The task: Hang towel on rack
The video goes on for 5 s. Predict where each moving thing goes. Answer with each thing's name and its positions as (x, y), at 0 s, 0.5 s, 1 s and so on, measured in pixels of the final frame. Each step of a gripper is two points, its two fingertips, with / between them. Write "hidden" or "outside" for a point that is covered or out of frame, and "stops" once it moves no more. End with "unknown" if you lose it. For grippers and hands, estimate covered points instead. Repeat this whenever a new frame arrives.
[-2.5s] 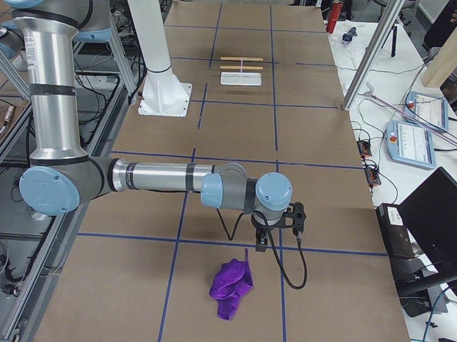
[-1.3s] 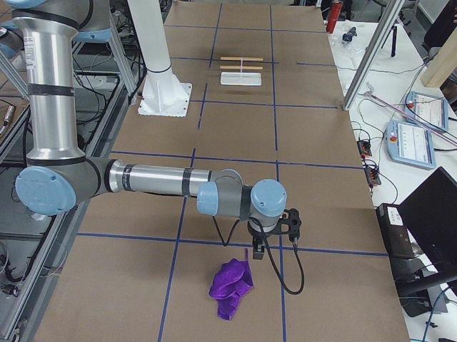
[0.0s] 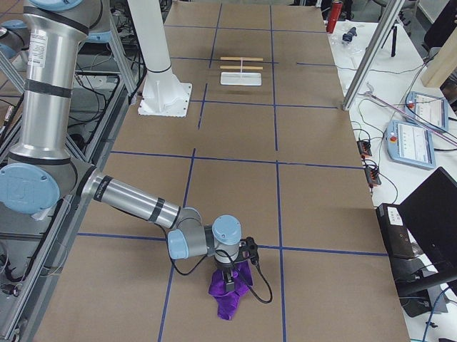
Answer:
purple towel: (231, 285) (230, 289) (239, 263) (247, 240) (260, 186) (275, 128) (279, 88) (272, 71) (264, 54) (256, 48) (249, 48)
robot's left gripper: outside outside outside outside outside/(269, 4) (274, 10)/(274, 14) (269, 28)/(272, 28) (267, 34)/(274, 31) (261, 38)/(271, 34) (254, 44)/(265, 40) (253, 47)/(264, 44)
robot's right gripper: (223, 262)/(228, 286) (224, 273)/(226, 286) (236, 261)/(237, 263) (258, 210)/(259, 212) (281, 146)/(281, 148) (286, 97)/(286, 99) (284, 70)/(284, 72) (273, 46)/(273, 48) (265, 33)/(265, 35) (257, 32)/(257, 34) (248, 30)/(248, 32)

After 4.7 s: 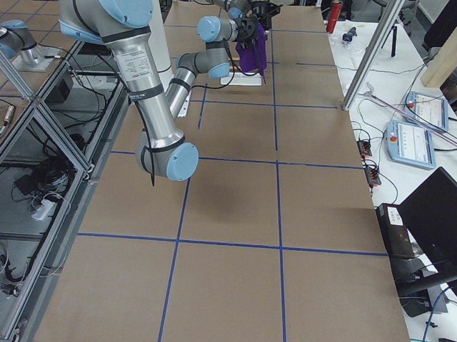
purple towel: (253, 48) (247, 47) (244, 46) (243, 46) (242, 46) (242, 51) (241, 55) (243, 57) (244, 57) (244, 55) (244, 53)
robot's left gripper: (254, 46)/(264, 42) (253, 50)/(263, 46) (249, 54)/(259, 50) (246, 57)/(256, 53) (248, 58)/(254, 55) (250, 56)/(250, 56) (250, 55)/(250, 55) (250, 55)/(251, 55) (250, 48)/(250, 48) (246, 44)/(247, 43) (248, 45)/(248, 45)
robot's right gripper: (252, 32)/(253, 34) (246, 30)/(246, 32) (244, 29)/(245, 31) (244, 28)/(245, 30) (244, 28)/(244, 30) (244, 27)/(244, 29) (239, 16)/(243, 36) (234, 26)/(238, 49) (249, 52)/(252, 74) (269, 94)/(272, 116) (273, 111)/(276, 133)

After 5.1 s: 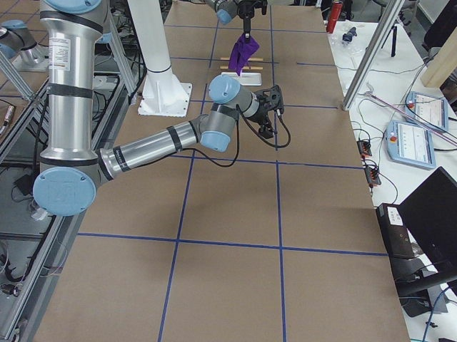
purple towel: (243, 52) (245, 61) (242, 59) (239, 58) (237, 56) (237, 57) (238, 58) (238, 59) (238, 60) (238, 61) (237, 64)
robot's left gripper: (249, 48)/(249, 47) (248, 55)/(248, 55) (245, 52)/(245, 52) (243, 50)/(243, 50) (241, 49)/(241, 48) (242, 50)/(241, 49) (242, 51)/(242, 51) (244, 52)/(244, 52) (245, 52)/(243, 52) (247, 47)/(245, 47) (256, 35)/(254, 37)
robot's right gripper: (274, 115)/(277, 137) (274, 127)/(277, 148) (274, 130)/(276, 152) (274, 130)/(276, 151) (274, 128)/(276, 149) (275, 126)/(277, 147) (275, 125)/(277, 146) (275, 125)/(277, 146) (275, 125)/(277, 146) (275, 130)/(276, 151) (271, 148)/(273, 168)

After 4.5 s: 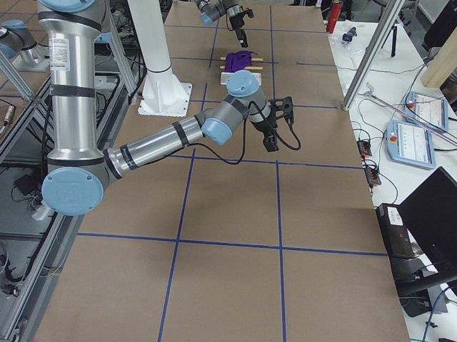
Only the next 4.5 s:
robot's left gripper: (247, 48)/(244, 48) (255, 36)/(253, 38) (264, 21)/(261, 25) outside/(271, 6) outside outside outside outside stops
robot's right gripper: (275, 129)/(276, 150) (272, 146)/(273, 166) (260, 169)/(265, 189) (247, 185)/(252, 207) (248, 184)/(253, 207) (246, 199)/(249, 224) (239, 212)/(238, 239) (240, 214)/(239, 240) (240, 214)/(239, 240) (238, 217)/(237, 243)

